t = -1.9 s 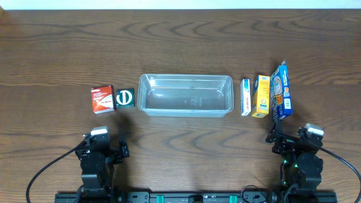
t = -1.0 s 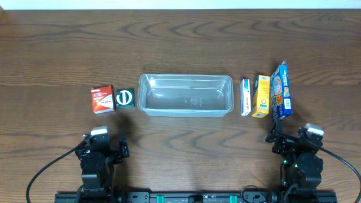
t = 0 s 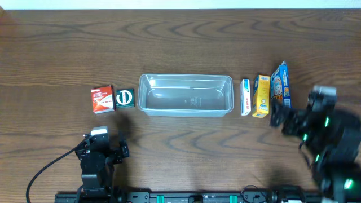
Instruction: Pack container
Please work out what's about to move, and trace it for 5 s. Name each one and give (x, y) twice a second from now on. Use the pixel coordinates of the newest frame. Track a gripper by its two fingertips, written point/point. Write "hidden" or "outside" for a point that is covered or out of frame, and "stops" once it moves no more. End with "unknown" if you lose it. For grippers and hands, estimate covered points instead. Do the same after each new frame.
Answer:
blue carton: (281, 92) (281, 92) (282, 93) (282, 94) (289, 86) (233, 68) (202, 68) hidden hidden (199, 87) (199, 87)
robot's right gripper: (275, 100)/(306, 106) (279, 75)/(309, 82) (278, 83)/(300, 88) (282, 92)/(286, 92) (291, 84)/(292, 85) (234, 70)/(234, 69) (203, 68)/(203, 68) (202, 77)/(202, 77) (204, 85)/(204, 84) (202, 91)/(204, 68) (199, 79)/(202, 71)

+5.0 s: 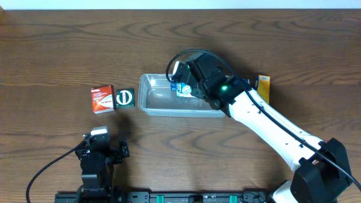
blue carton: (199, 87) (199, 87) (199, 87) (199, 87) (198, 89) (198, 98) stops
robot's right gripper: (199, 79)/(202, 71) (204, 72)/(204, 72) (201, 82)/(201, 82) (194, 88)/(194, 88) (206, 71)/(206, 71) (204, 84)/(204, 84) (200, 80)/(200, 80) (238, 84)/(249, 83) (255, 83)/(277, 91) (255, 87)/(272, 93) (258, 93)/(265, 95)

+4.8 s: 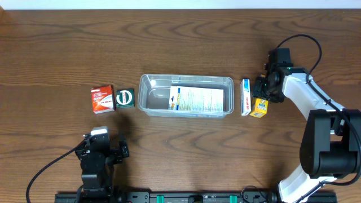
yellow box: (262, 96) (264, 88) (231, 86) hidden hidden hidden (209, 90) stops
slim white and blue box: (245, 97) (245, 97) (245, 97) (245, 97) (245, 97) (245, 97) (245, 97) (247, 97) (249, 97) (246, 89) (223, 88)
robot's right gripper: (256, 93)/(266, 96) (260, 90)/(266, 91) (227, 82)/(233, 77) (191, 93)/(193, 85) (196, 92)/(197, 85) (199, 93)/(204, 66) (233, 78)/(257, 72) (245, 92)/(263, 98) (247, 97)/(253, 99) (255, 80)/(258, 81) (215, 89)/(218, 86)

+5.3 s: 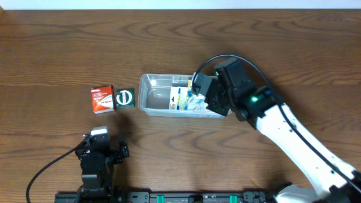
slim white and blue box: (202, 98) (182, 94) (180, 94) (180, 94) (180, 94) (180, 94) (179, 94) (179, 94) (182, 94) (189, 94) hidden
robot's right gripper: (206, 96)/(210, 89) (196, 82)/(201, 72) (176, 83)/(186, 72) (177, 96)/(191, 87) (180, 101)/(193, 97) (177, 102)/(190, 100) (178, 99)/(183, 98) (176, 100)/(185, 98) (182, 101)/(187, 100) (199, 103)/(200, 101) (219, 104)/(220, 100)

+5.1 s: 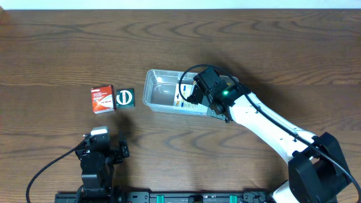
robot's left gripper: (89, 135)/(119, 132) (89, 135)/(119, 132) (89, 135)/(119, 132) (89, 135)/(119, 132) (90, 134)/(119, 131) (91, 131)/(122, 127) (69, 98)/(101, 90) (68, 96)/(97, 88) (84, 100)/(110, 96) (90, 97)/(115, 95) (92, 95)/(115, 93)
robot's right gripper: (220, 103)/(221, 99) (213, 95)/(222, 77) (202, 88)/(213, 82) (239, 72)/(264, 82) (257, 71)/(280, 87) stops

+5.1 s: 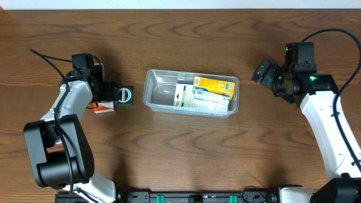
red and white box: (103, 99) (103, 99) (103, 99) (101, 99) (102, 93) (124, 82) (154, 82) (162, 91) (163, 94) stops
robot's left gripper: (91, 95)/(115, 93) (88, 96)/(113, 94) (89, 100)/(114, 98) (93, 102)/(111, 101) (91, 97)/(107, 96) (117, 75)/(135, 78) (149, 79)/(165, 82) (149, 83)/(169, 85) (113, 88)/(139, 86) (108, 95)/(130, 92) (114, 97)/(134, 97)

